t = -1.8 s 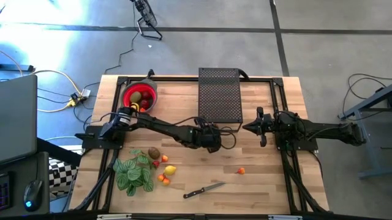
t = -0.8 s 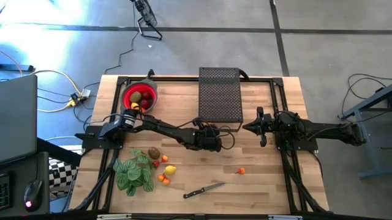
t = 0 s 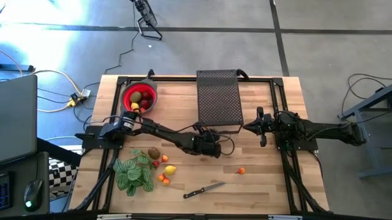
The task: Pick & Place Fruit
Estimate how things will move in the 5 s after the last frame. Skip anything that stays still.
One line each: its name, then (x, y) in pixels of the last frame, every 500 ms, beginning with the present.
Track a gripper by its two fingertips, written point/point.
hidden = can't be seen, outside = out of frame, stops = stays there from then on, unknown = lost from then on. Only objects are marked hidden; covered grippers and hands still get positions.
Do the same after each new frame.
robot's left gripper: (212, 134)/(212, 134) (212, 130)/(212, 130) (211, 126)/(211, 126) (214, 129)/(214, 129) (224, 162)/(224, 162) (218, 162)/(219, 167) (218, 164)/(220, 175) (215, 163)/(217, 173) (213, 160)/(215, 170) (210, 154)/(212, 163) (210, 153)/(209, 163)

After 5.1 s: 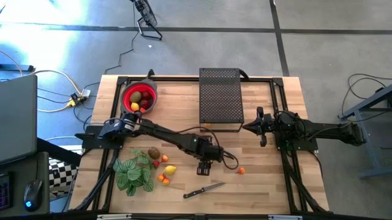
robot's left gripper: (210, 153)/(210, 162) (211, 153)/(210, 163) (213, 154)/(215, 164) (201, 156)/(208, 163) (194, 152)/(202, 159) (200, 149)/(208, 155) (204, 144)/(212, 149) (206, 141)/(215, 146) (206, 141)/(215, 144) (203, 150)/(212, 154) (201, 156)/(211, 158)

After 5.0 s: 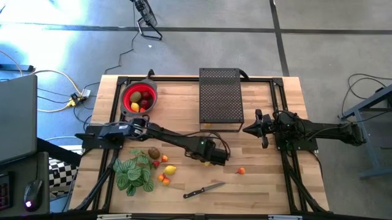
yellow lemon: (206, 161) (206, 172) (209, 170) (212, 168) (213, 168) (210, 171) (207, 172) (207, 170) hidden hidden hidden
robot's left gripper: (201, 156)/(211, 158) (202, 157)/(211, 160) (202, 158)/(210, 162) (203, 156)/(211, 162) (204, 153)/(212, 158) (214, 158)/(222, 164) (210, 160)/(220, 165) (208, 161)/(217, 171) (207, 159)/(212, 172) (206, 157)/(207, 170) (208, 157)/(210, 169)

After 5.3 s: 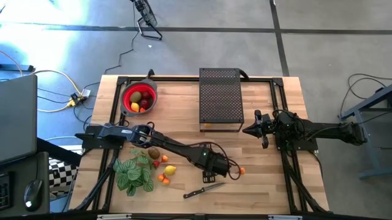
robot's left gripper: (209, 156)/(210, 168) (212, 155)/(214, 167) (211, 154)/(213, 166) (211, 158)/(213, 167) (211, 159)/(213, 167) (210, 159)/(213, 167) (209, 156)/(212, 165) (203, 141)/(207, 150) (188, 109)/(194, 117) (177, 89)/(182, 95) (158, 81)/(163, 87)

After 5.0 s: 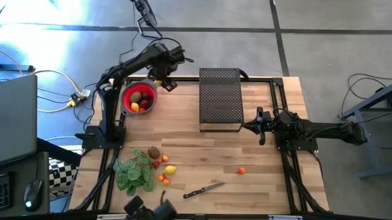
yellow lemon: (158, 82) (146, 91) (141, 95) (140, 101) (140, 101) (140, 101) hidden (140, 101) stops
robot's left gripper: (158, 81)/(163, 87) (142, 90)/(148, 94) (140, 91)/(146, 96) (140, 89)/(149, 95) (152, 83)/(157, 87) (169, 93)/(170, 94) (176, 100)/(176, 100) (180, 111)/(180, 111) (181, 118)/(181, 118) stops
robot's right gripper: (242, 125)/(242, 125) (242, 121)/(242, 121) (242, 119)/(242, 119) (242, 119)/(242, 119) (242, 118)/(242, 118) (243, 118)/(243, 118) (242, 120)/(242, 120) (236, 128)/(236, 128) (237, 147)/(237, 147) (245, 168)/(245, 168) (243, 173)/(244, 163)

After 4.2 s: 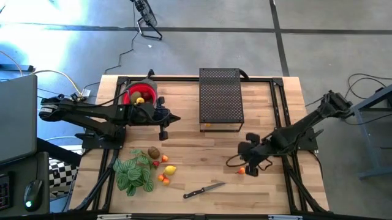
robot's right gripper: (241, 159)/(241, 159) (244, 170)/(245, 167) (242, 173)/(244, 161) (240, 176)/(242, 165) (241, 174)/(242, 166) (240, 173)/(241, 168) (237, 174)/(238, 165) (237, 175)/(237, 165) (239, 175)/(239, 166) (239, 174)/(240, 168) (238, 174)/(239, 169)

